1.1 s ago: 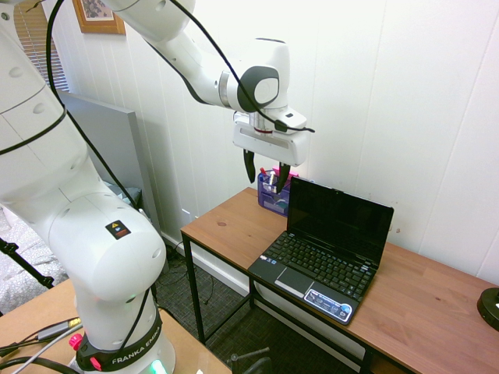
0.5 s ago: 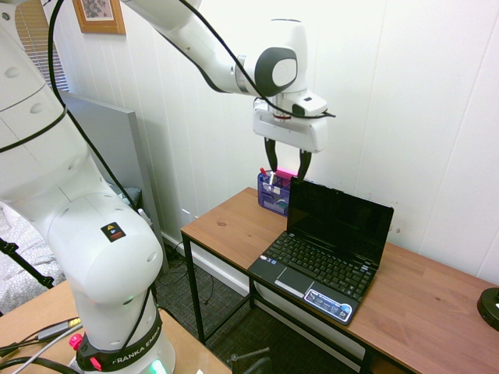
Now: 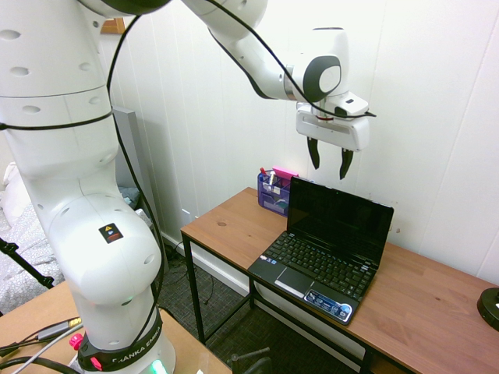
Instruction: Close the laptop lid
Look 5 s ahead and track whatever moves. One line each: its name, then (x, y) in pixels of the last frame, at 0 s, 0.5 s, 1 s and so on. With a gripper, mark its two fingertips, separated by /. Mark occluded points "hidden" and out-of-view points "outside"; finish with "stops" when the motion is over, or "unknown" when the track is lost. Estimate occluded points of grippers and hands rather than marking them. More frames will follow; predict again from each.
black laptop: (325, 249) (325, 249) (325, 249) (325, 249) (324, 250) (324, 250) (319, 256) (314, 267) (313, 274) stops
gripper: (341, 176)/(318, 166) (359, 190)/(337, 179) (356, 195)/(337, 185) (351, 195)/(341, 190) (345, 197)/(343, 197) (339, 203)/(339, 203) (330, 213)/(330, 213) (319, 231)/(319, 231) (309, 247)/(309, 247) (306, 257)/(306, 257) (305, 263)/(305, 263)

